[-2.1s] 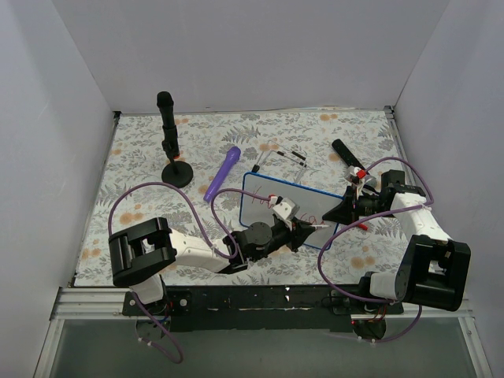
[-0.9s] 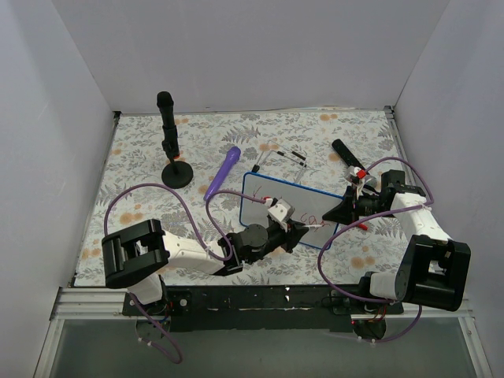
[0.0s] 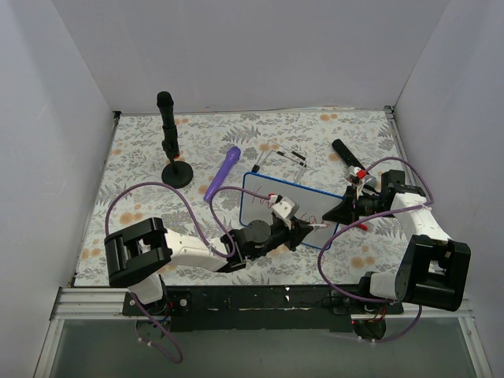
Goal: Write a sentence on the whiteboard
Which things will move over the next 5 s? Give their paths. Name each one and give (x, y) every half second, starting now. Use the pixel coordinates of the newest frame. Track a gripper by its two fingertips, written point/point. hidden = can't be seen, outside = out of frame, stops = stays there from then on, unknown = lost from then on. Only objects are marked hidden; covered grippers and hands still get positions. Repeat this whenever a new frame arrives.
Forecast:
white marker with red tip: (313, 226) (314, 224) (315, 228) (314, 228) (313, 228) (310, 227) (310, 227) (313, 226) (305, 228) (294, 230) (254, 216)
robot's left gripper: (310, 224)/(312, 226) (311, 222)/(313, 224) (312, 226)/(314, 228) (312, 229)/(314, 231) (308, 226)/(310, 228) (306, 225)/(308, 227) (307, 226)/(309, 227) (309, 224)/(312, 226) (309, 223)/(311, 225) (290, 228)/(292, 231) (241, 217)/(243, 219)

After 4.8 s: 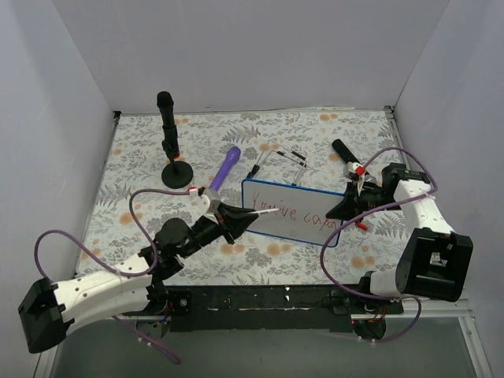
white marker with red tip: (262, 211) (244, 222) (239, 227) (237, 225) (237, 225) (237, 226) (236, 226) (240, 226) stops
robot's left gripper: (256, 212)/(258, 214) (237, 223)/(239, 225) (234, 227)/(236, 228) (230, 225)/(232, 225) (230, 226)/(232, 226) (231, 226)/(233, 227) (230, 225)/(232, 226) (234, 226)/(236, 227) (234, 226)/(236, 227) (234, 226)/(236, 227) (232, 221)/(234, 222)

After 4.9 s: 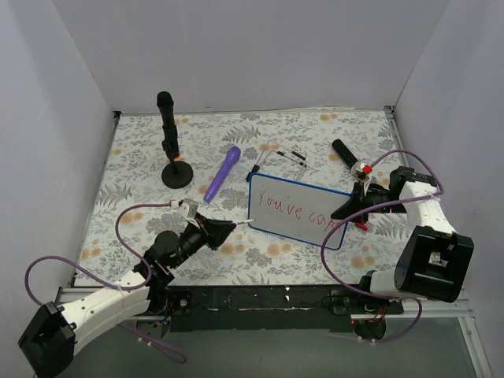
white marker with red tip: (240, 223) (241, 218) (243, 217) (246, 217) (245, 212) (245, 210) (244, 210) (244, 211) (244, 213) stops
robot's left gripper: (233, 222)/(235, 223) (234, 217)/(235, 218) (236, 217)/(238, 218) (239, 216)/(241, 217) (239, 208)/(241, 209) (239, 210)/(241, 211) (237, 215)/(239, 216) (238, 209)/(240, 210) (239, 211)/(241, 212) stops

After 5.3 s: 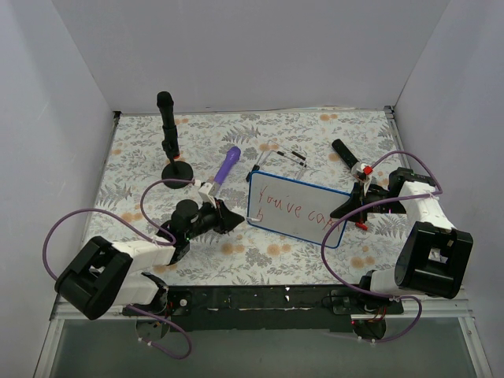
white marker with red tip: (247, 218) (249, 215) (251, 212) (252, 209) (250, 216) (252, 215) (255, 210) (252, 219) stops
robot's left gripper: (241, 217)/(243, 217) (239, 212)/(240, 212) (244, 214)/(245, 215) (247, 206)/(248, 207) (245, 214)/(246, 214) (245, 217)/(247, 217) (249, 209)/(250, 210) (246, 218)/(248, 219) stops

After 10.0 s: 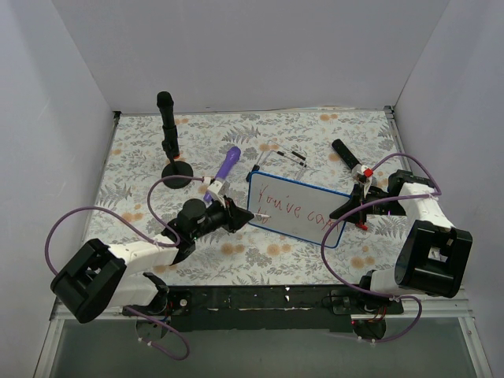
white marker with red tip: (257, 215) (257, 216) (259, 218) (260, 216) (259, 216) (256, 218) (257, 220) (260, 219) (261, 220) (261, 225) (262, 228)
robot's left gripper: (252, 214)/(253, 215) (251, 216)/(253, 217) (254, 215)/(256, 216) (255, 213)/(256, 214) (252, 214)/(254, 215) (251, 215)/(253, 216) (252, 219)/(254, 220) (256, 216)/(258, 218) (254, 220)/(256, 221) (255, 229)/(257, 230) (258, 229)/(259, 230)

